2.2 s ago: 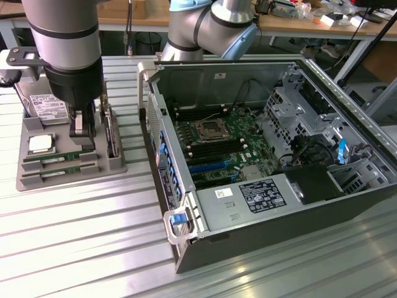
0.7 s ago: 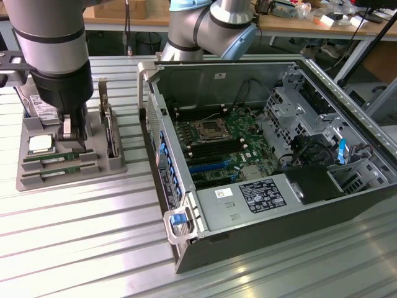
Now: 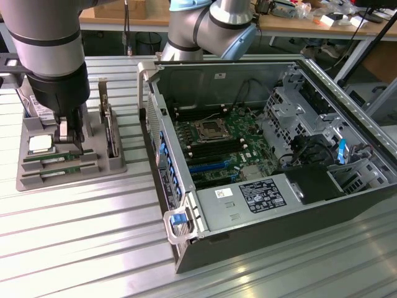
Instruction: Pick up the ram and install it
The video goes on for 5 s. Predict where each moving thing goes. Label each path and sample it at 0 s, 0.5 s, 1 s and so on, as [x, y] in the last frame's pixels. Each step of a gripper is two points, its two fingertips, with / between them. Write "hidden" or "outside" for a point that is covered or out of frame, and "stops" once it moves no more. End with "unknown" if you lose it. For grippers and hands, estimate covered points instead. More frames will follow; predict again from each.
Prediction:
gripper: [79, 141]/[78, 153] [77, 143]/[76, 154] [75, 144]/[74, 156] [74, 145]/[73, 157] [75, 147]/[74, 158] [75, 148]/[74, 159] [75, 149]/[75, 160] [76, 149]/[75, 161] stops

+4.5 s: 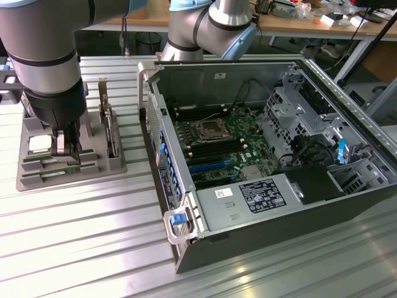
gripper: [76, 151]/[75, 162] [76, 152]/[76, 163] [77, 153]/[76, 164] [77, 154]/[76, 165] [77, 154]/[76, 166] [78, 155]/[77, 166] [78, 156]/[77, 167] [77, 157]/[76, 168] [74, 158]/[73, 169] [69, 158]/[69, 169] [63, 161]/[63, 172]

